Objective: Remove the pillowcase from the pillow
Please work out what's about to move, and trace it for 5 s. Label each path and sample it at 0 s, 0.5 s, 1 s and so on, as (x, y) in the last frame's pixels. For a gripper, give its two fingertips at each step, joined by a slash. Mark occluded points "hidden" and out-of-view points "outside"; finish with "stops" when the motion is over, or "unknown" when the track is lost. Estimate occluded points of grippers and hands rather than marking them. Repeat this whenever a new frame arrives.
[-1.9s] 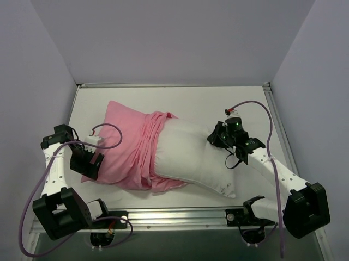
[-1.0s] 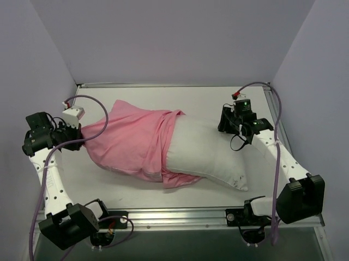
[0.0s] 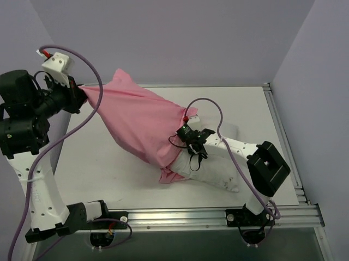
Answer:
pink pillowcase: (142, 122) (136, 108) (138, 100) (140, 92) (133, 101) (109, 139) (107, 137) (107, 137) (109, 129) (112, 130) (112, 127)
white pillow: (183, 146) (183, 132) (192, 121) (200, 112) (190, 115) (153, 130) (152, 129) (152, 129) (148, 122) (143, 111) (145, 108)
robot's left gripper: (88, 92)/(88, 92) (64, 67)/(64, 67) (50, 63)/(50, 63) (51, 60)/(51, 60) (42, 57)/(42, 57) (85, 106)/(85, 106) (82, 102)/(82, 102) (82, 102)/(82, 102) (53, 92)/(55, 92) (58, 85)/(80, 89) (96, 122)/(110, 135)
robot's right gripper: (196, 149)/(196, 149) (198, 134)/(198, 134) (208, 120)/(208, 120) (224, 115)/(224, 115) (247, 133)/(247, 133) (234, 137)/(235, 137) (211, 120)/(229, 121) (194, 144)/(205, 145) (199, 120)/(200, 120) (184, 91)/(184, 91) (187, 88)/(188, 88)

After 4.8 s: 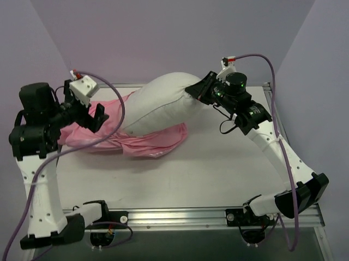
pink pillowcase: (112, 128) (110, 126) (109, 124) (110, 122) (105, 125) (108, 125) (124, 134) (126, 136) (128, 137) (130, 138) (133, 128)
white pillow: (145, 109) (145, 107) (145, 107) (152, 108) (155, 117) (161, 118) (169, 125) (176, 128) (177, 129) stops
robot's left gripper: (91, 100)/(109, 115) (123, 149)/(132, 165) (151, 153)/(145, 171) (147, 147)/(147, 147) (102, 158)/(102, 158) (96, 148)/(93, 160) (120, 132)/(122, 156) (86, 145)/(103, 148) (86, 150)/(102, 150) (100, 151)/(100, 151) (90, 115)/(90, 115)
robot's right gripper: (186, 88)/(187, 89) (188, 88)/(188, 88) (189, 89)/(189, 89) (196, 91)/(197, 91) (218, 99)/(218, 99) (221, 106)/(222, 107) (228, 123)/(228, 123) (234, 127)/(235, 127) (237, 129)/(238, 130) (239, 121)/(252, 129) (194, 111)/(198, 111)

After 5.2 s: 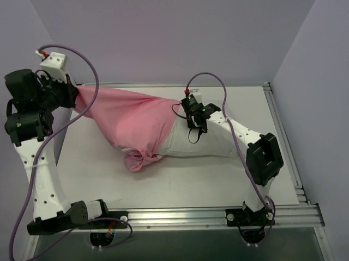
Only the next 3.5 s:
pink pillowcase: (134, 122) (120, 102) (78, 96) (39, 128) (100, 134) (111, 126) (111, 124) (112, 121)
white pillow: (179, 128) (190, 125) (198, 126) (199, 127) (191, 128) stops
robot's left gripper: (78, 89)/(78, 89) (44, 50)/(44, 50) outside (27, 19)/(27, 19) (88, 58)/(88, 58) (91, 96)/(110, 102) (87, 153)/(106, 160) (78, 166)/(98, 173)
robot's right gripper: (194, 124)/(194, 124) (207, 128)/(207, 128) (230, 126)/(230, 126) (224, 124)/(224, 124) (213, 120)/(213, 120) (206, 114)/(221, 120) (227, 113)/(246, 119) (234, 133)/(253, 139)

